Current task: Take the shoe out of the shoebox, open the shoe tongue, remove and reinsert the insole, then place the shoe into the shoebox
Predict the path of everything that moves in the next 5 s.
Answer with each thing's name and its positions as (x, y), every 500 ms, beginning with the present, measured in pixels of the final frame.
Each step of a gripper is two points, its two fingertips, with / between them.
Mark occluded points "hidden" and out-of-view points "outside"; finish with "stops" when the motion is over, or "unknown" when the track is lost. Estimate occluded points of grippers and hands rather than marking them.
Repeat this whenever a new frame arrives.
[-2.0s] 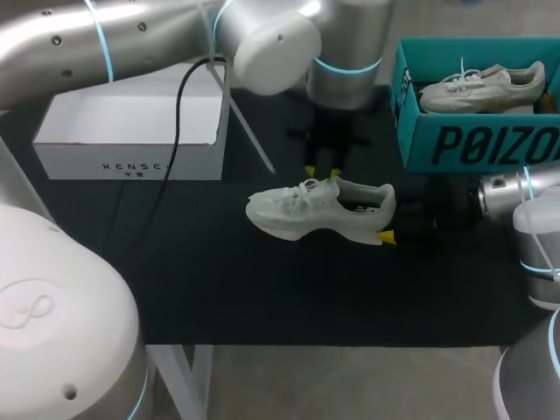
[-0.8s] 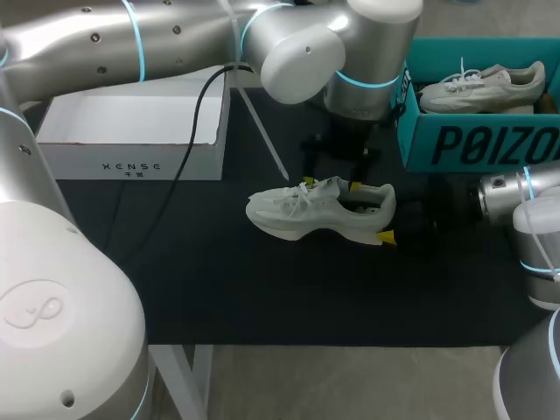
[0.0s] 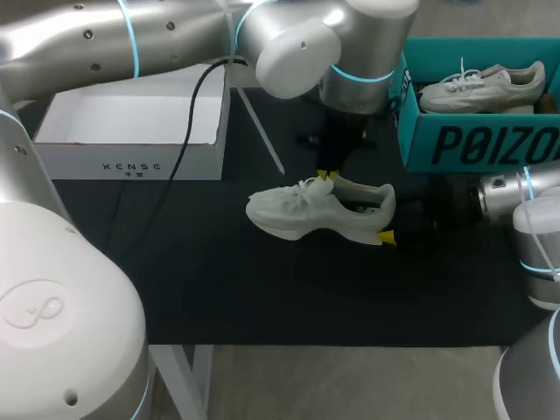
robot's left gripper: (326, 177)/(327, 177) (307, 161)/(308, 161) (283, 163)/(285, 163) (278, 144)/(309, 142) (266, 133)/(310, 147) (268, 131)/(298, 158) (310, 115)/(320, 152) (343, 158)/(341, 168) (341, 171)/(340, 171) (341, 185)/(341, 185) (337, 201)/(337, 202)

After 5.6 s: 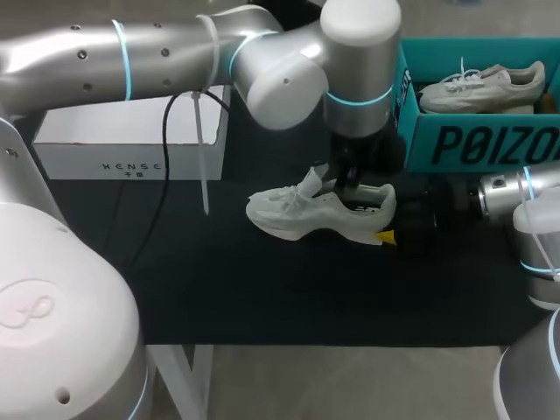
blue insole: (322, 216) (322, 216) (322, 216) (322, 216) (322, 216) (322, 216) (322, 216) (323, 213) (326, 208) (329, 205) (342, 204)
robot's left gripper: (353, 189)/(353, 189) (345, 199)/(345, 199) (339, 211)/(339, 212) (343, 207)/(339, 217) (342, 215)/(337, 228) (339, 221)/(339, 221) (344, 212)/(344, 213) (346, 201)/(345, 201) (345, 191)/(345, 192) (347, 197)/(347, 197) (365, 201)/(365, 201)

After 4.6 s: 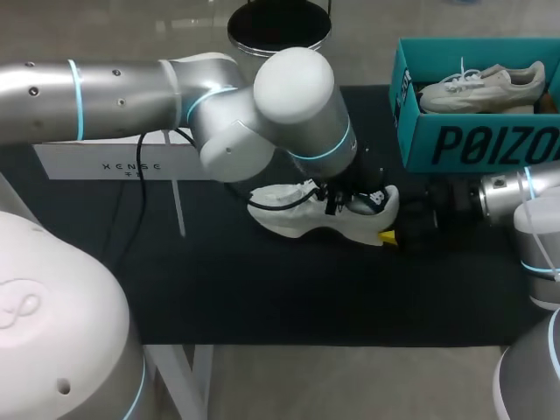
blue insole: (330, 205) (344, 204) (389, 201) (429, 166) (425, 129) (359, 100) (311, 76) (330, 78) (328, 61) (319, 41) (310, 39)
robot's left gripper: (350, 197)/(350, 198) (369, 201)/(369, 202) (405, 194)/(405, 195) (448, 161)/(448, 162) (440, 104)/(440, 105) (361, 66)/(361, 66) (295, 57)/(295, 57) (315, 66)/(315, 66) (335, 23)/(335, 23) outside (303, 7)/(303, 7)

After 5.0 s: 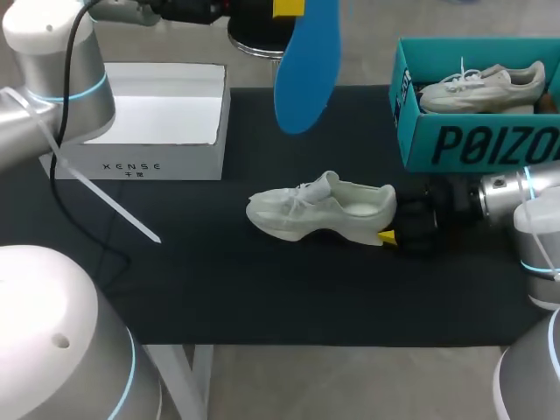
robot's right gripper: (378, 236)/(378, 209) (386, 235)/(387, 203) (419, 232)/(423, 197) (438, 209)/(442, 172) (431, 194)/(433, 158) (428, 190)/(431, 155) (427, 192)/(430, 156) (400, 177)/(401, 143) (375, 179)/(377, 146) (365, 189)/(367, 157) (358, 200)/(360, 171)

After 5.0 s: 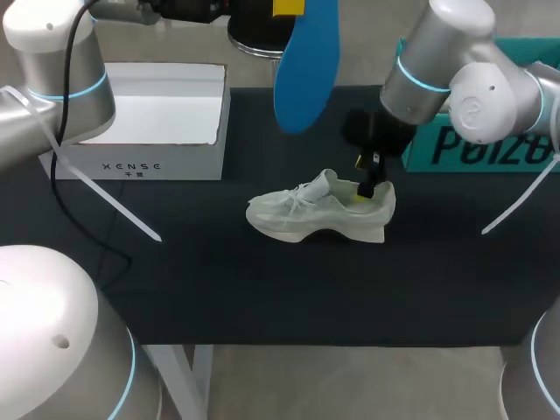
white sneaker: (321, 210) (321, 210) (326, 208) (340, 204) (353, 200) (365, 198) (384, 207) (390, 202) (378, 199) (365, 195) (358, 201)
robot's right gripper: (358, 200)/(360, 171) (360, 204)/(360, 182) (365, 194)/(365, 192) (379, 179)/(379, 177) (396, 169)/(396, 167) (401, 168)/(401, 166) (430, 202)/(431, 200) (437, 204)/(440, 203) (409, 209)/(412, 210) (383, 218)/(386, 219) (389, 229)/(392, 230)

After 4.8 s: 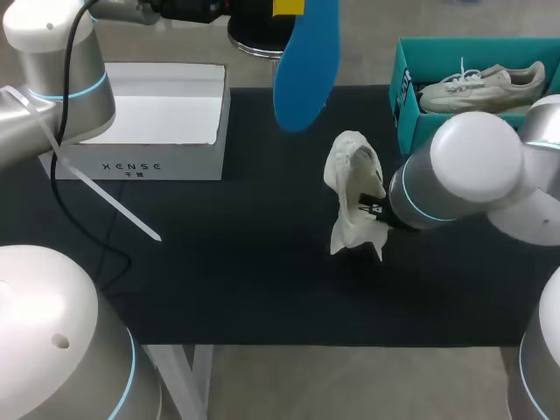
white sneaker: (357, 193) (359, 211) (361, 226) stops
robot's right gripper: (383, 222)/(386, 223) (394, 238)/(397, 239) (389, 250)/(393, 250) (381, 224)/(414, 238) (412, 193)/(454, 216) (441, 174)/(479, 203) (474, 165)/(497, 203) (480, 146)/(483, 187) (447, 136)/(454, 178) (403, 136)/(404, 181) (360, 147)/(363, 193)

